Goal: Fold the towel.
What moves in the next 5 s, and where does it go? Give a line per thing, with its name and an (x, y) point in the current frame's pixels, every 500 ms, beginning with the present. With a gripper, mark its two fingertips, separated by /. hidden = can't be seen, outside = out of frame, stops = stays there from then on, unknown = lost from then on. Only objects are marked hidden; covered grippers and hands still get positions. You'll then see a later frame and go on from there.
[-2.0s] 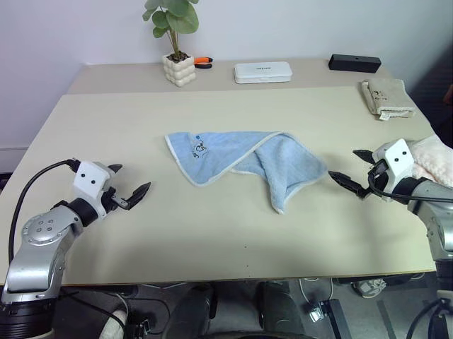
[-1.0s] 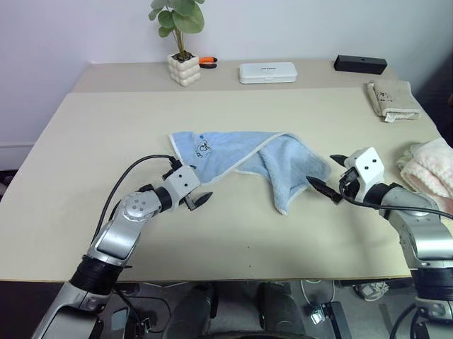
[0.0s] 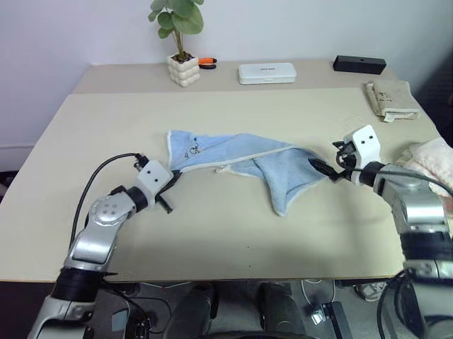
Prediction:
light blue towel: (252, 162) (251, 165) (260, 154) (239, 140) (231, 167) (223, 183) (222, 182) (222, 182) (222, 182) (228, 181) (242, 181)
left gripper: (180, 171)/(182, 173) (176, 175)/(178, 177) (163, 133)/(166, 136) (138, 117)/(141, 120) (125, 158)/(127, 161) (127, 170)/(129, 172) (130, 165)/(137, 168) (103, 148)/(134, 159) (222, 173)/(241, 203) (231, 174)/(250, 206) (233, 173)/(253, 203)
right gripper: (308, 159)/(332, 143) (314, 163)/(319, 160) (326, 123)/(328, 121) (330, 113)/(332, 111) (325, 149)/(326, 147) (312, 164)/(314, 161) (305, 164)/(310, 158) (314, 167)/(337, 145) (291, 214)/(310, 212) (300, 181)/(297, 174) (323, 188)/(322, 183)

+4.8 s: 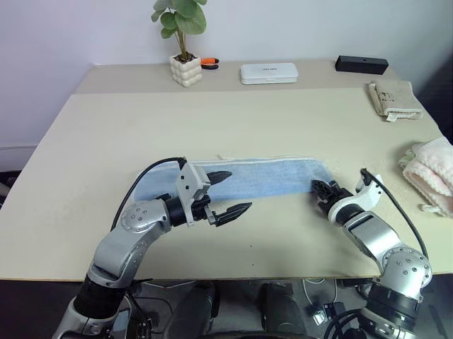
light blue towel: (232, 180) (256, 182) (256, 181) (258, 181) (251, 182) (245, 182) (245, 182) (245, 182) (245, 182) (245, 182) (226, 179)
left gripper: (233, 173)/(252, 203) (234, 173)/(253, 203) (233, 173)/(253, 203) (232, 174)/(252, 203) (230, 175)/(250, 204) (227, 177)/(247, 206) (220, 176)/(241, 204) (213, 179)/(236, 203) (176, 213)/(201, 218) (193, 191)/(194, 196) (157, 174)/(159, 179)
right gripper: (313, 186)/(312, 181) (338, 191)/(337, 187) (342, 186)/(341, 182) (346, 182)/(346, 178) (310, 185)/(311, 182) (275, 190)/(279, 182) (280, 177)/(290, 160) (271, 184)/(273, 182) (260, 169)/(270, 143) (242, 204)/(246, 177) (240, 208)/(246, 180)

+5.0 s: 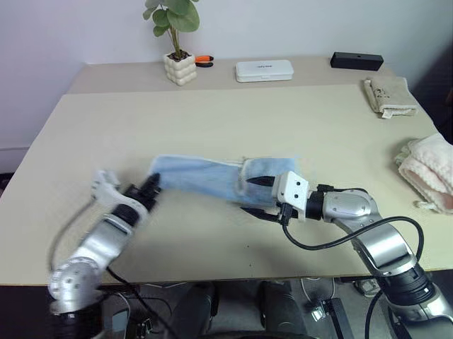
light blue towel: (226, 179) (218, 180) (213, 181) (214, 182) (214, 182) (212, 183) (209, 182) (229, 157) (314, 136) (342, 138) (343, 138)
left gripper: (157, 174)/(159, 179) (206, 183)/(207, 186) (223, 182)/(229, 188) (204, 168)/(213, 176) (203, 173)/(205, 175) (190, 190)/(191, 192) (183, 191)/(184, 193) (189, 190)/(190, 192) (201, 184)/(202, 186) (207, 183)/(208, 185) (177, 164)/(179, 166)
right gripper: (240, 208)/(246, 180) (246, 202)/(253, 176) (255, 195)/(262, 173) (248, 174)/(253, 162) (228, 166)/(231, 160) (236, 188)/(248, 179) (226, 190)/(233, 184) (239, 161)/(238, 158) (323, 144)/(324, 140) (372, 145)/(372, 137) (328, 144)/(353, 128)

